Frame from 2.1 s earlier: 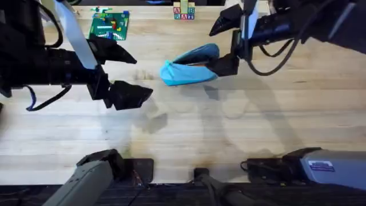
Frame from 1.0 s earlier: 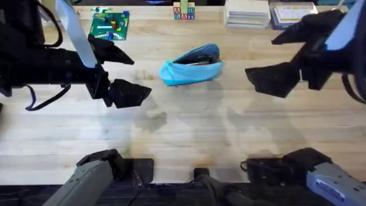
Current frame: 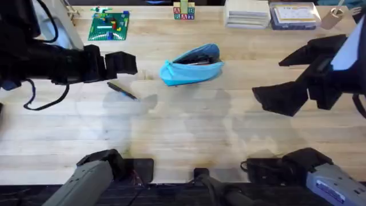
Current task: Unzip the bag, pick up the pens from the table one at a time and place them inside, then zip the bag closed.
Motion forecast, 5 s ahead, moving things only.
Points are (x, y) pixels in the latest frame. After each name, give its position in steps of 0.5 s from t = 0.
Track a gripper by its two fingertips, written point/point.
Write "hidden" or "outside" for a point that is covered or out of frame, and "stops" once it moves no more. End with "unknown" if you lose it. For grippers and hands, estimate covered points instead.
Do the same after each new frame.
black pen: (122, 91) (122, 91) (122, 91) (122, 91) (122, 91) (122, 91) (122, 91) (122, 91) (122, 92) (122, 93) (119, 84)
robot's left gripper: (102, 75)/(130, 70) (85, 90)/(109, 67) (93, 100)/(112, 77) (114, 105)/(130, 85) (112, 106)/(127, 85) (113, 103)/(128, 83) (112, 102)/(127, 82) (113, 103)/(128, 84) (120, 95)/(121, 94) (120, 94)/(120, 94) (117, 86)/(117, 86)

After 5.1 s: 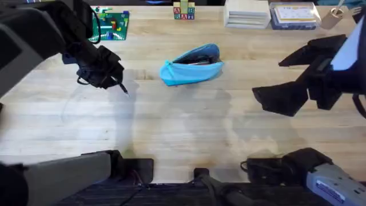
black pen: (118, 82) (117, 72) (122, 48) (126, 25) (152, 16) (178, 7) (194, 17) (199, 32) (199, 45) (199, 48) (198, 55)
robot's left gripper: (115, 82)/(115, 82) (114, 69)/(114, 69) (121, 62)/(121, 62) (124, 24)/(124, 24) (153, 6)/(153, 6) (177, 3)/(178, 3) (190, 17)/(190, 17) (195, 35)/(195, 35) (197, 47)/(197, 47) (196, 49)/(197, 49) (195, 59)/(195, 59)

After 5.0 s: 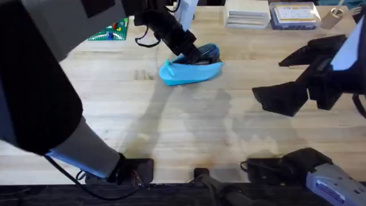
robot's left gripper: (195, 59)/(195, 59) (194, 62)/(194, 62) (188, 57)/(203, 70) (189, 52)/(204, 66) (193, 32)/(210, 46) (184, 27)/(204, 41) (173, 16)/(198, 33) (137, 37)/(164, 53) (115, 43)/(141, 58) (114, 44)/(140, 59) (117, 47)/(137, 71)

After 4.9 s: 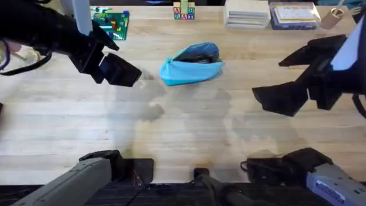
robot's left gripper: (117, 48)/(138, 71) (108, 50)/(126, 74) stops
robot's right gripper: (250, 87)/(276, 64) (250, 88)/(276, 65) (250, 87)/(276, 64) (244, 82)/(270, 67) (235, 69)/(264, 57) (211, 74)/(242, 60) (208, 77)/(239, 64) (204, 70)/(236, 63) (198, 74)/(230, 67) (171, 72)/(204, 60) (157, 59)/(191, 48)

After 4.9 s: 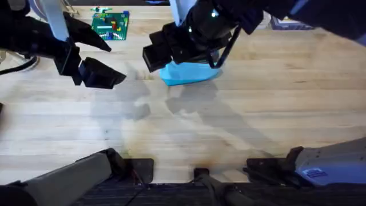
robot's left gripper: (109, 49)/(124, 73) (109, 49)/(124, 73) (109, 49)/(124, 73) (109, 50)/(124, 73) (97, 50)/(113, 75) stops
robot's right gripper: (160, 63)/(193, 51) (156, 50)/(189, 38) (154, 54)/(187, 46) (149, 55)/(181, 47) (147, 57)/(178, 50) (148, 61)/(176, 54) (151, 64)/(177, 56) (151, 61)/(175, 55) (151, 62)/(173, 54) (152, 64)/(172, 56) (155, 64)/(172, 56)

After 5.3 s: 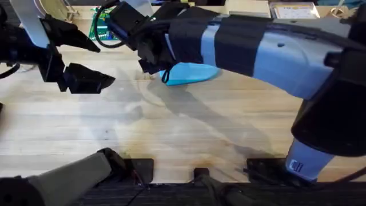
robot's left gripper: (98, 50)/(113, 75) (98, 50)/(113, 75) (98, 50)/(113, 75) (98, 50)/(113, 75) (98, 50)/(113, 75) (98, 50)/(113, 75) (98, 50)/(113, 75) (99, 52)/(114, 76) (100, 52)/(115, 76) (104, 52)/(117, 79) (107, 56)/(119, 83)
robot's right gripper: (157, 62)/(171, 56) (159, 61)/(170, 56) (162, 59)/(167, 57) (163, 59)/(166, 58) (164, 59)/(166, 58) (166, 57)/(167, 57) stops

